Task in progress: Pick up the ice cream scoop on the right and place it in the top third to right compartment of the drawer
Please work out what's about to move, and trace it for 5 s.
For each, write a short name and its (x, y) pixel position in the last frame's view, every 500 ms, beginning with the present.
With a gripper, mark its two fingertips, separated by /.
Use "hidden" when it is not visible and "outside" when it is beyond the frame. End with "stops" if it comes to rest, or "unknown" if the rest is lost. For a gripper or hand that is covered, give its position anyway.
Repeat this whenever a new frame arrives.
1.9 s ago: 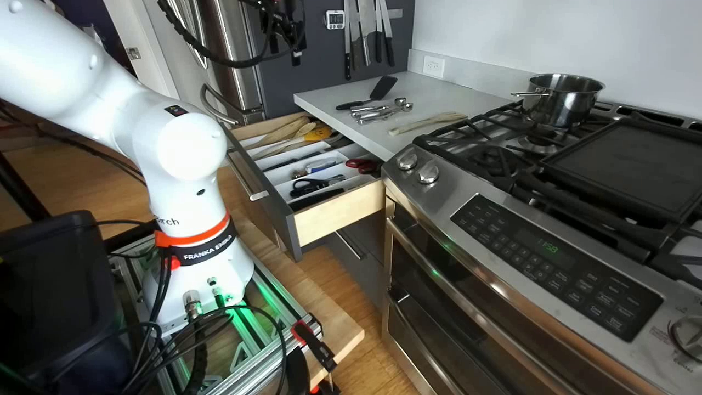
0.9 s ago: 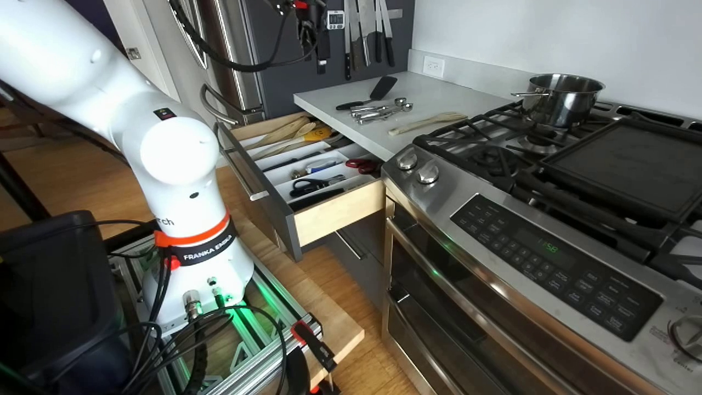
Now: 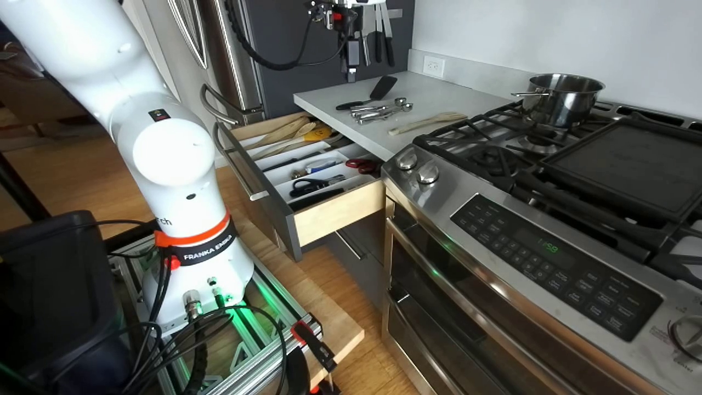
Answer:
metal ice cream scoop: (385, 112) (385, 112) (385, 112) (385, 112) (385, 112) (385, 112) (385, 112) (385, 112) (385, 112) (385, 113) (357, 107)
gripper: (353, 83)/(346, 74) (356, 84)/(349, 76) (363, 96)/(356, 88) (365, 106)/(361, 101) (365, 110)/(363, 108) (365, 114)/(363, 112) (364, 118)/(362, 116) (365, 120)/(363, 118) (366, 122)/(364, 120) (365, 122)/(364, 121) (354, 109)/(354, 108)

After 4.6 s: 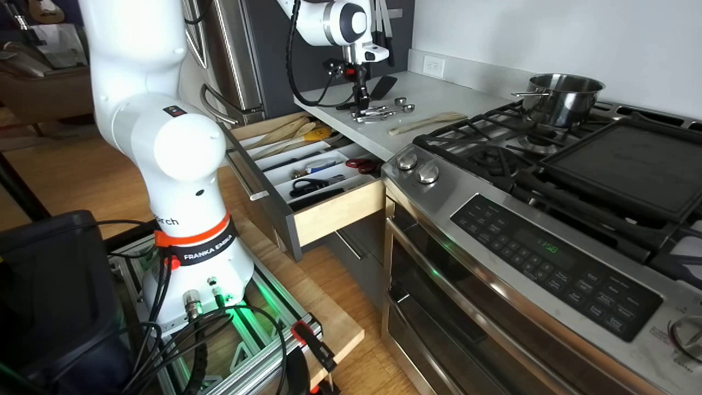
metal ice cream scoop: (385, 113) (350, 105) (316, 97) (293, 104) (293, 121) (311, 137) (330, 149) (344, 149) (350, 148) stops
gripper: (363, 120)/(363, 120) (347, 106)/(347, 106) (299, 94)/(298, 94) (262, 99)/(262, 98) (267, 121)/(267, 120) (289, 142)/(289, 141) (308, 152)/(308, 151) (324, 153)/(324, 153) (333, 152)/(332, 152) (340, 153)/(340, 153) (341, 153)/(341, 153)

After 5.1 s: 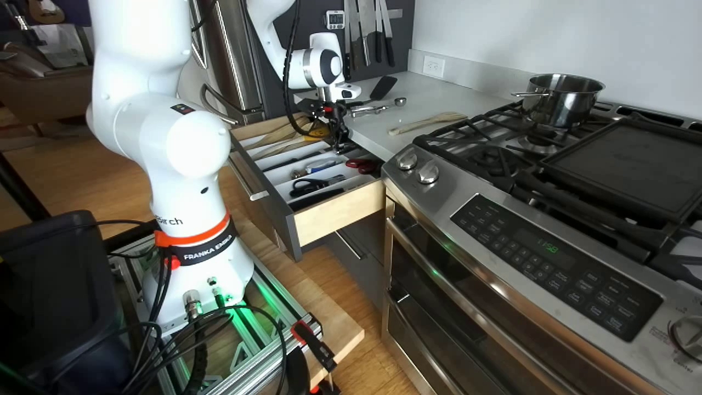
gripper: (342, 153)/(341, 152) (342, 153)/(340, 152) (342, 153)/(340, 151) (341, 147)/(339, 145) (330, 143)/(330, 143) (326, 150)/(326, 150) (330, 154)/(330, 154) (335, 155)/(335, 155) (337, 156)/(337, 156) (339, 157)/(339, 157) (343, 155)/(343, 155)

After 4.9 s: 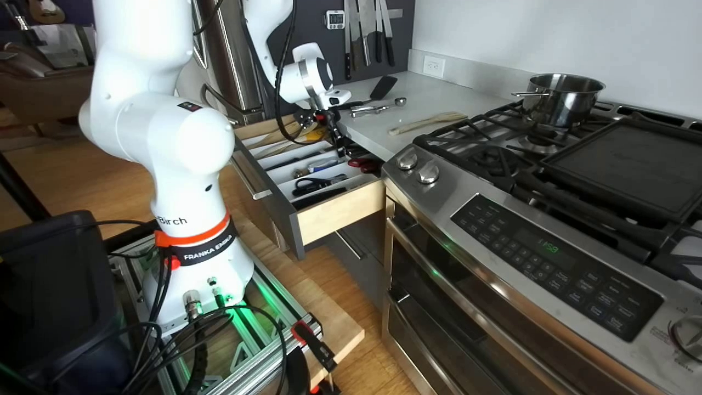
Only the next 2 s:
gripper: (342, 156)/(342, 156) (344, 151)/(344, 151) (331, 152)/(331, 151) (306, 150)/(306, 150) (312, 117)/(307, 112)

